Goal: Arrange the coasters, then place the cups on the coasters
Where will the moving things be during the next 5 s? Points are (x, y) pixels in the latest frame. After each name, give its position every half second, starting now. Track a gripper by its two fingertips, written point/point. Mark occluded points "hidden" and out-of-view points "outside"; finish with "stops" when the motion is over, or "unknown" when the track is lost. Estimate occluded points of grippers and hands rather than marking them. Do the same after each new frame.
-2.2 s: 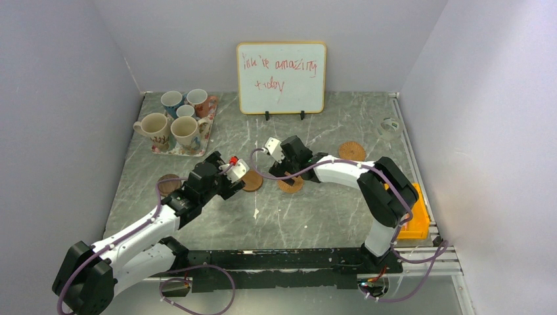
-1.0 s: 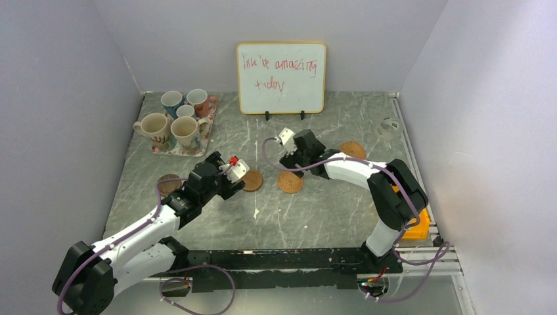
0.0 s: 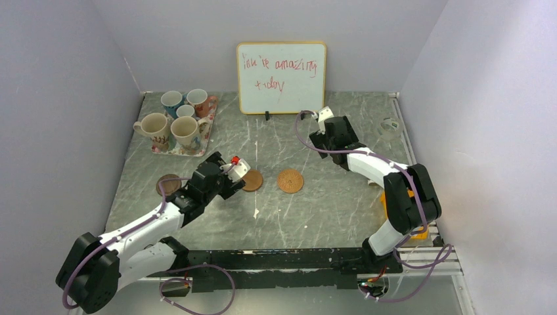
woven orange coaster: hidden hidden (351, 152) (351, 153) (349, 154) (345, 157) (339, 165) (337, 171) (335, 176) (334, 179) (332, 181)
robot's right gripper: (326, 146)/(347, 135) (335, 143)/(358, 134) (345, 144)/(367, 137) (354, 150)/(377, 144) (351, 152)/(372, 145) (341, 156)/(360, 146) (337, 165)/(354, 152) (336, 172)/(352, 157) (334, 177)/(349, 160) (333, 178)/(347, 161) (332, 180)/(346, 163)

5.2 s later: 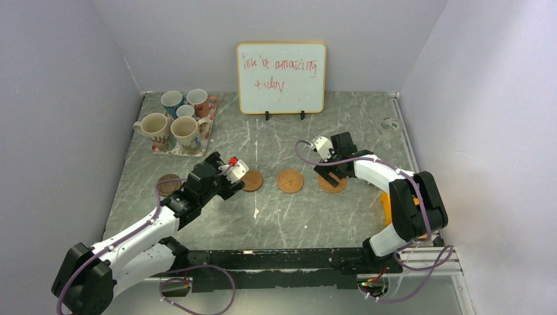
robot's left gripper: (218, 160)/(234, 179) (218, 160)/(234, 179) (218, 160)/(234, 179) (218, 160)/(234, 179) (218, 160)/(234, 179) (218, 160)/(234, 179) (218, 160)/(234, 179) (218, 160)/(234, 179) (217, 160)/(234, 179) (193, 148)/(213, 165) (185, 149)/(207, 163)
robot's right gripper: (331, 181)/(345, 163) (330, 182)/(344, 164) (330, 182)/(345, 165) (329, 171)/(346, 154) (331, 180)/(347, 163) (331, 181)/(347, 164) (332, 178)/(349, 161) (332, 178)/(349, 161) (331, 167)/(350, 151) (303, 146)/(323, 127) (295, 170)/(310, 149)

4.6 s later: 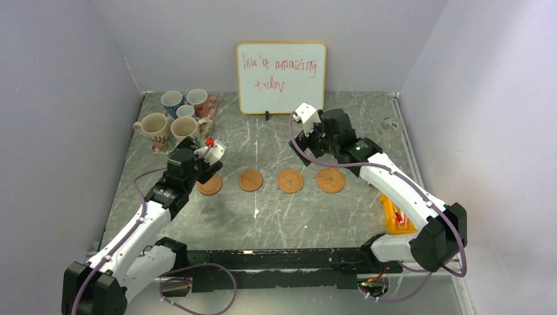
robot's left gripper: (185, 147)/(206, 163) (186, 149)/(208, 162) (187, 150)/(210, 163) (183, 148)/(207, 160) (187, 110)/(210, 123) (204, 105)/(220, 122) (204, 107)/(215, 127) (201, 116)/(208, 132) (200, 121)/(204, 131) (202, 124)/(203, 127) (203, 123)/(205, 126)
robot's right gripper: (297, 153)/(314, 133) (293, 167)/(309, 146) (293, 170)/(307, 149) stops

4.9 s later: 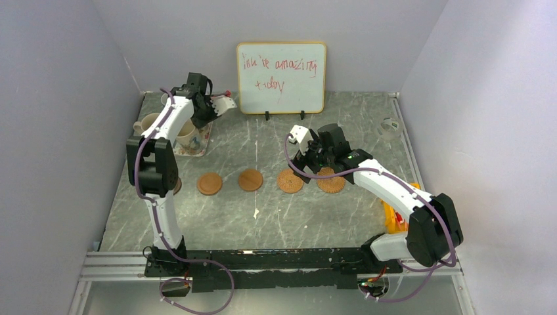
cream mug with blue picture: (188, 135) (199, 133) (220, 138) (234, 144) (234, 146) (234, 146) (236, 143) stops
robot's left gripper: (203, 123)/(204, 126) (206, 116)/(208, 120) (235, 124)/(236, 127) (251, 130)/(251, 134) (250, 134)/(251, 137) (250, 132)/(251, 138) (249, 120)/(255, 140) (192, 80)/(213, 100) (184, 119)/(203, 134) (193, 125)/(212, 137) (201, 130)/(219, 143)

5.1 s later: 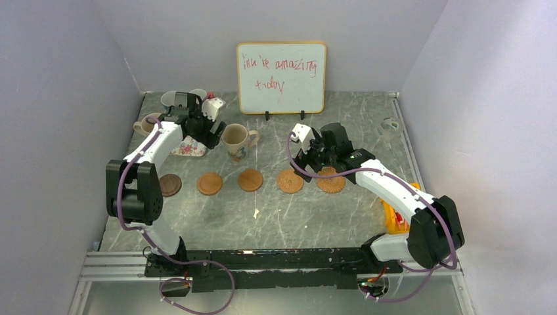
robot's left gripper: (201, 130)/(219, 143) (214, 135)/(230, 147) (212, 136)/(229, 149) (209, 138)/(226, 151) (205, 139)/(223, 152) (191, 134)/(210, 147) (180, 152)/(201, 163) (182, 154)/(203, 166) stops
robot's right gripper: (295, 172)/(307, 150) (295, 172)/(307, 150) (295, 172)/(307, 151) (295, 172)/(307, 150) (294, 174)/(306, 152) (282, 161)/(290, 138) (267, 144)/(269, 121) (254, 140)/(252, 119) (251, 147)/(248, 127) (246, 153)/(242, 137) (247, 152)/(245, 139)

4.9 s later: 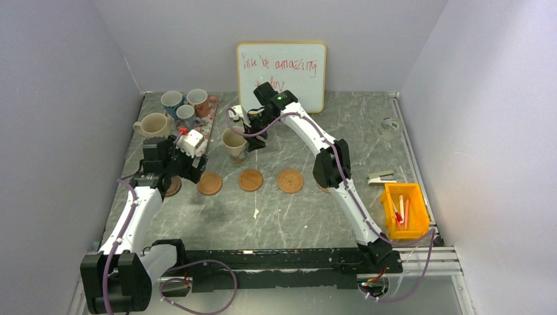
cream mug with blue picture: (236, 144) (235, 145) (234, 144) (232, 141) (235, 137) (258, 115) (284, 104) (312, 117) (326, 138) (330, 142) (337, 146)
robot's left gripper: (185, 154)/(205, 168) (185, 154)/(205, 168) (185, 154)/(205, 168) (184, 154)/(205, 167) (183, 153)/(204, 165) (184, 153)/(205, 166) (186, 154)/(206, 167) (187, 149)/(207, 162) (192, 155)/(211, 170) (195, 158)/(213, 173) (197, 157)/(214, 173)
robot's right gripper: (247, 152)/(244, 139) (248, 149)/(247, 143) (247, 148)/(247, 144) (245, 144)/(245, 141) (246, 140)/(247, 137) (263, 126)/(265, 123) (287, 109)/(290, 106) (320, 127)/(324, 124) (333, 153)/(337, 150) (338, 154)/(342, 151) (345, 160)/(349, 157)

